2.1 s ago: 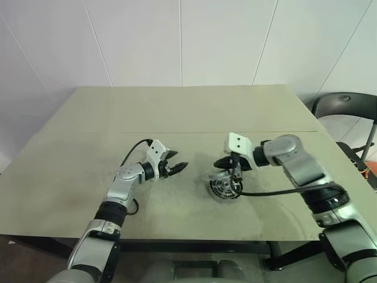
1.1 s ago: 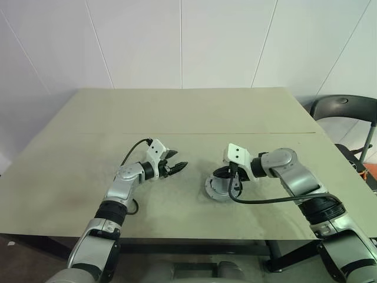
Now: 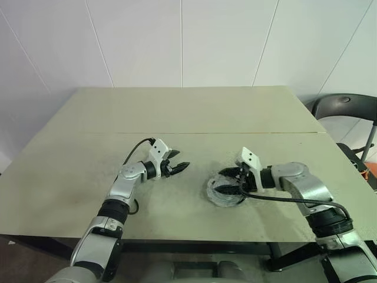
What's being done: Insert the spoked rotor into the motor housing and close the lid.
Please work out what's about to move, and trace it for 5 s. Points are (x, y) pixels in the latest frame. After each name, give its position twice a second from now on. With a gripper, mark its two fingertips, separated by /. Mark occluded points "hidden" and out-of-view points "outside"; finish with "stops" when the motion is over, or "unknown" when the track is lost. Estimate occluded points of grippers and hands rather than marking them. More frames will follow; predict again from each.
gray round lid: (224, 190) (223, 191) (225, 190) (224, 190) (224, 190) (223, 190) (225, 190) (226, 189) (229, 189) (232, 188) (234, 189)
gray motor housing: (226, 190) (227, 190) (227, 190) (227, 190) (227, 190) (226, 191) (227, 191) (229, 191) (231, 192) stops
left gripper: (190, 163)/(180, 152) (189, 167)/(179, 157) (190, 171)/(179, 160) (190, 170)/(179, 159) (191, 169)/(180, 158) (191, 170)/(181, 158) (190, 168)/(180, 157) (185, 166)/(176, 153) (182, 170)/(173, 157) (181, 174)/(172, 160) (181, 173)/(172, 160)
right gripper: (214, 189)/(219, 172) (218, 193)/(221, 176) (219, 200)/(221, 178) (224, 199)/(225, 177) (227, 198)/(228, 176) (219, 200)/(220, 179) (217, 197)/(219, 178) (220, 196)/(221, 177) (224, 196)/(224, 177) (224, 196)/(226, 177) (228, 196)/(230, 177)

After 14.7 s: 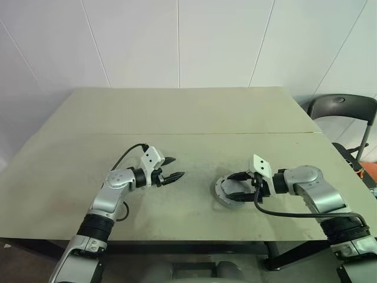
left gripper: (184, 172)/(176, 159) (184, 172)/(176, 159) (185, 173)/(176, 159) (186, 172)/(177, 158) (202, 163)/(199, 156) (218, 173)/(217, 170) (229, 187)/(228, 184) (218, 157)/(217, 155) (205, 157)/(204, 155) (199, 158)/(198, 157) (198, 159)/(197, 157)
right gripper: (226, 196)/(227, 178) (227, 197)/(229, 178) (233, 199)/(233, 180) (233, 199)/(233, 180) (231, 198)/(231, 179) (227, 198)/(228, 179) (224, 197)/(225, 178) (221, 192)/(223, 175) (225, 193)/(226, 175) stops

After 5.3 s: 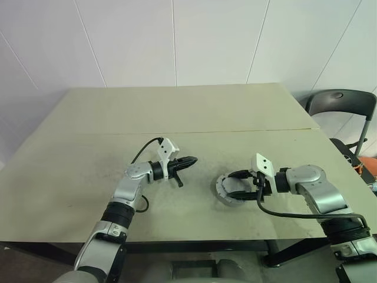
gray round lid: (233, 187) (232, 186) (232, 185) (229, 184) (225, 179) (223, 176) (224, 176) (224, 176) (225, 176) (229, 177) (230, 178)
gray motor housing: (233, 190) (232, 189) (231, 188) (228, 187) (225, 182) (223, 179) (223, 179) (223, 179) (224, 179) (229, 180) (230, 181)
left gripper: (197, 159)/(196, 157) (196, 160)/(195, 159) (202, 161)/(200, 159) (225, 165)/(224, 162) (233, 179)/(233, 176) (236, 183)/(235, 180) (223, 173)/(221, 171) (224, 174)/(223, 171) (224, 176)/(223, 173) stops
right gripper: (227, 195)/(228, 176) (226, 194)/(227, 175) (225, 193)/(227, 174) (222, 191)/(225, 172) (219, 185)/(222, 167) (216, 182)/(220, 165) (215, 182)/(219, 165) (215, 182)/(219, 165) (215, 184)/(220, 165) (223, 179)/(228, 164) (228, 177)/(234, 170)

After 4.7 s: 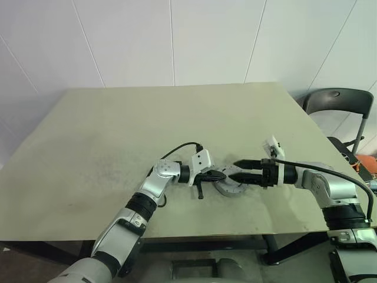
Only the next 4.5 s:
gray round lid: (230, 178) (230, 178) (223, 179) (205, 181) (203, 164) (211, 129) (202, 123) (195, 121) stops
gray motor housing: (230, 181) (230, 181) (223, 182) (205, 184) (203, 167) (211, 132) (202, 127) (195, 124) stops
left gripper: (227, 177)/(226, 175) (224, 176)/(223, 174) (222, 173)/(221, 170) (222, 165)/(221, 163) (205, 148)/(204, 146) (184, 137)/(184, 135) (186, 123)/(184, 127) (188, 115)/(185, 123) (184, 117)/(184, 125) (181, 119)/(182, 127)
right gripper: (228, 176)/(233, 163) (229, 178)/(235, 174) (223, 181)/(228, 184) (208, 183)/(212, 187) (207, 166)/(209, 172) (214, 130)/(214, 141) (205, 125)/(204, 136) (198, 123)/(197, 134) stops

